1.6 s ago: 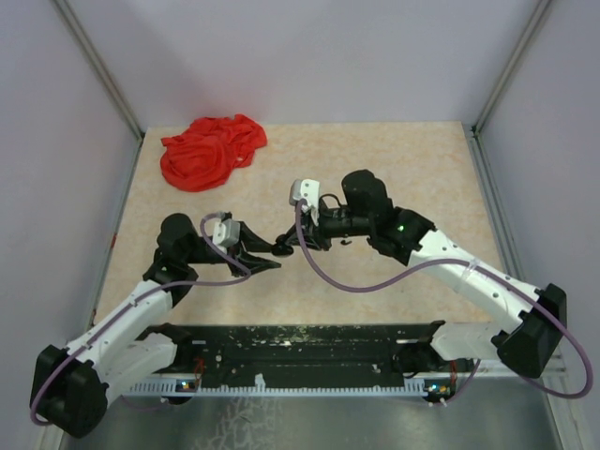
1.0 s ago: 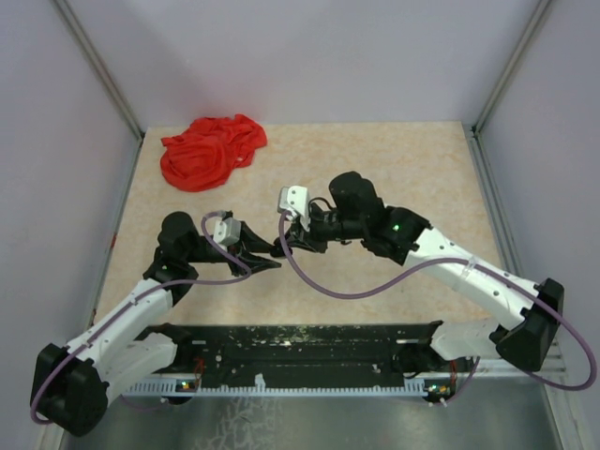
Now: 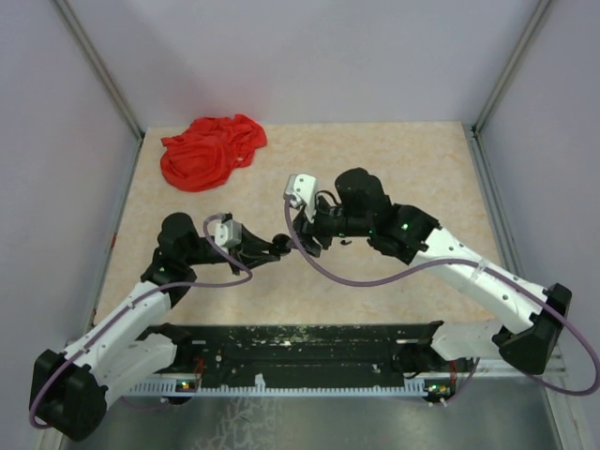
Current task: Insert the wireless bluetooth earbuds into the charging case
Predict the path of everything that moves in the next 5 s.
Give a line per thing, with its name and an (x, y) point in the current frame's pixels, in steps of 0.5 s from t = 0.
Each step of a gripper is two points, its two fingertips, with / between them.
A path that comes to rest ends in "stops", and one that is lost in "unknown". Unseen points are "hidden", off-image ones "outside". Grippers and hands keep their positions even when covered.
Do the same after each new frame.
black charging case: (282, 244) (278, 233) (275, 226) (274, 226) (275, 226) (276, 227) (276, 227) (274, 224) (268, 220) (261, 220) (257, 223)
robot's left gripper: (280, 250)/(280, 256) (275, 237)/(277, 242) (272, 234)/(274, 238) (272, 234)/(274, 238) (273, 235)/(275, 239) (273, 235)/(275, 240) (273, 235)/(275, 240) (273, 231)/(275, 236) (268, 226)/(270, 230) (261, 225)/(264, 230) (260, 228)/(262, 233)
robot's right gripper: (287, 242)/(293, 222) (318, 218)/(335, 205) (332, 240)/(346, 232) (336, 242)/(347, 238) (338, 239)/(345, 237) (339, 240)/(345, 238) (342, 242)/(346, 240) (333, 229)/(337, 228) (306, 204)/(309, 203) (274, 208)/(276, 206) (259, 219)/(260, 218)

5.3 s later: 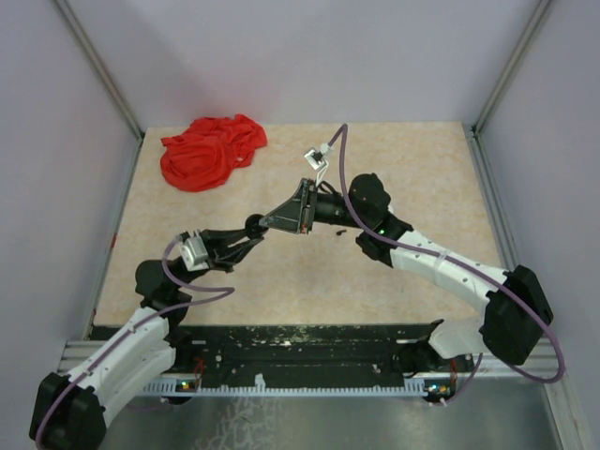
robot's right gripper: (259, 221)/(261, 220) (254, 225)/(255, 224) (253, 226)/(254, 225) (256, 223)/(258, 222) (258, 220)/(261, 220) (258, 222)/(261, 222) (277, 204)/(287, 204) (307, 211)/(324, 206) (329, 237)/(341, 230) (333, 235)/(342, 229) (323, 239)/(331, 235)

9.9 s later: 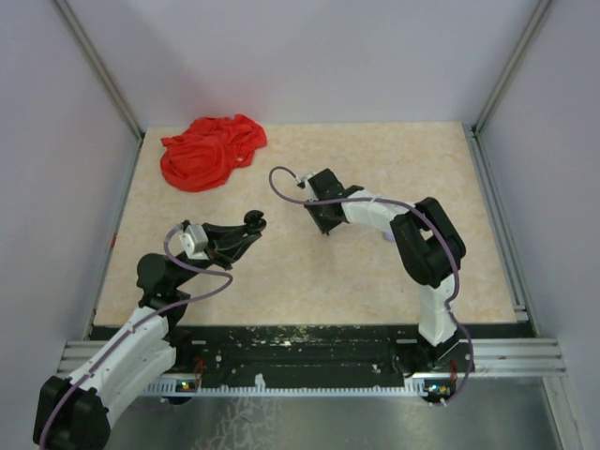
black charging case: (255, 220) (255, 220) (257, 219) (260, 212) (263, 207) (263, 206) (261, 206) (259, 204) (259, 203) (261, 209) (270, 221)
black earbud: (326, 232) (329, 231) (332, 231) hidden (290, 199) hidden hidden hidden hidden hidden hidden
robot's left gripper: (256, 226)/(259, 231) (257, 226)/(259, 230) (259, 225)/(261, 229) (262, 218)/(264, 222) (265, 212)/(268, 216) (267, 214)/(269, 219) (266, 213)/(268, 218) (264, 211)/(266, 215) (265, 209)/(267, 213) (265, 211)/(267, 215) (272, 225)/(274, 230)
robot's right gripper: (322, 229)/(327, 226) (329, 232)/(332, 230) (327, 221)/(330, 220) (305, 196)/(309, 193) (280, 196)/(283, 193) (258, 203)/(261, 199) (254, 202)/(257, 198) (253, 202)/(256, 198) (250, 210)/(258, 202) (242, 218)/(260, 197) (281, 212)/(299, 185)

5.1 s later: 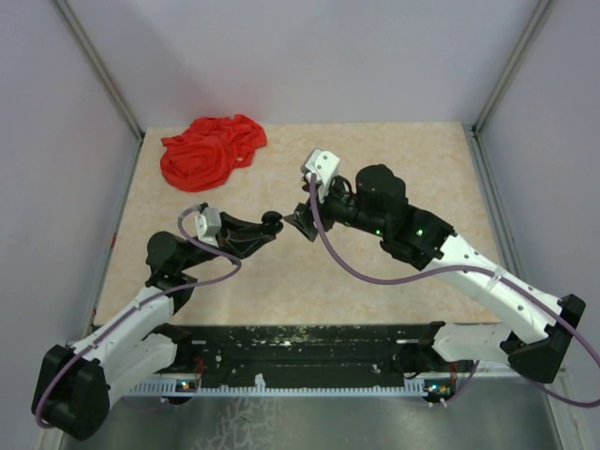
black charging case: (272, 222) (278, 235) (279, 243) (279, 244) (279, 244) (279, 244) (282, 241) (305, 223) (353, 221) (386, 244) (396, 252)
robot's left gripper: (273, 228)/(275, 233) (279, 242)/(279, 247) (279, 250)/(279, 255) (280, 246)/(280, 252) (280, 245)/(280, 251) (281, 245)/(281, 251) (281, 246)/(281, 251) (275, 222)/(281, 242) (246, 202)/(265, 217) (226, 196)/(254, 209) (221, 195)/(250, 205)
robot's right gripper: (284, 217)/(301, 188) (282, 239)/(292, 208) (279, 261)/(281, 230) (283, 268)/(282, 239) (285, 256)/(288, 228) (279, 253)/(281, 232) (278, 247)/(279, 240) (301, 223)/(305, 217) (351, 221)/(356, 220) (384, 242)/(389, 245) (390, 249)/(398, 254)

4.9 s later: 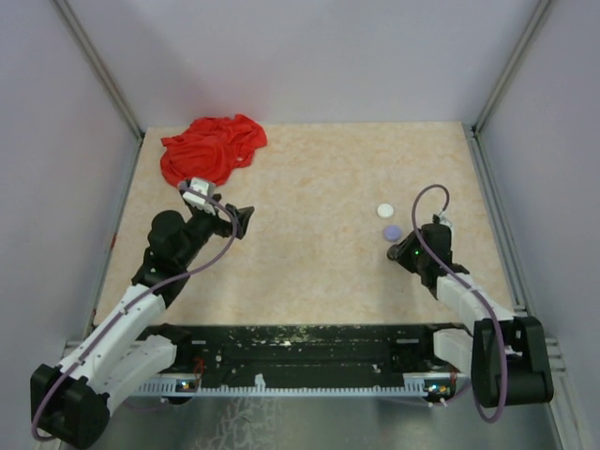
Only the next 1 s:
robot's left gripper: (222, 195)/(251, 206) (216, 195)/(245, 203) (194, 195)/(226, 198)
robot's right gripper: (392, 251)/(397, 255) (391, 243)/(408, 258) (408, 216)/(434, 230)

